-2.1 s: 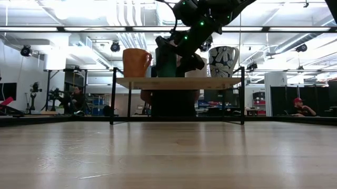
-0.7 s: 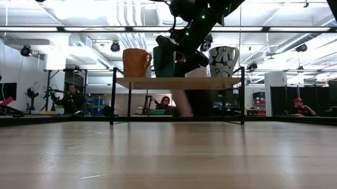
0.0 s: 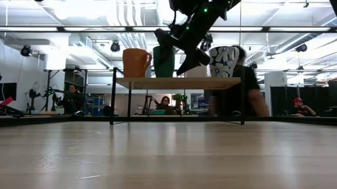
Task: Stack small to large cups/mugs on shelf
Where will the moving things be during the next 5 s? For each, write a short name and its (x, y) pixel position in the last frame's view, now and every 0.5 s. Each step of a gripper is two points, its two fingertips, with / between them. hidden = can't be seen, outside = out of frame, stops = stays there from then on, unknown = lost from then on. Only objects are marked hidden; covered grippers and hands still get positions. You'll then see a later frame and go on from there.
robot's left gripper: outside outside outside outside outside outside outside outside outside outside/(1, 5) (64, 3)/(65, 1)
robot's right gripper: (158, 68)/(176, 74) (132, 32)/(152, 56) outside outside outside outside outside (280, 2)/(280, 2) (277, 19)/(276, 19) stops

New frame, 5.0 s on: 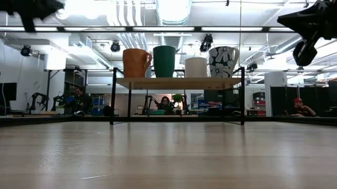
robot's left gripper: (64, 3)/(65, 1) (76, 52)/(77, 50) (74, 73)/(76, 72) (91, 82)/(92, 80) (103, 68)/(103, 66) (106, 67)/(107, 65) (107, 75)/(108, 73) (107, 87)/(108, 86) (106, 100)/(106, 99) (102, 112)/(104, 111) (99, 122)/(100, 121)
robot's right gripper: (277, 21)/(277, 21) (275, 34)/(275, 34) (274, 44)/(274, 44) (274, 50)/(274, 50) stops

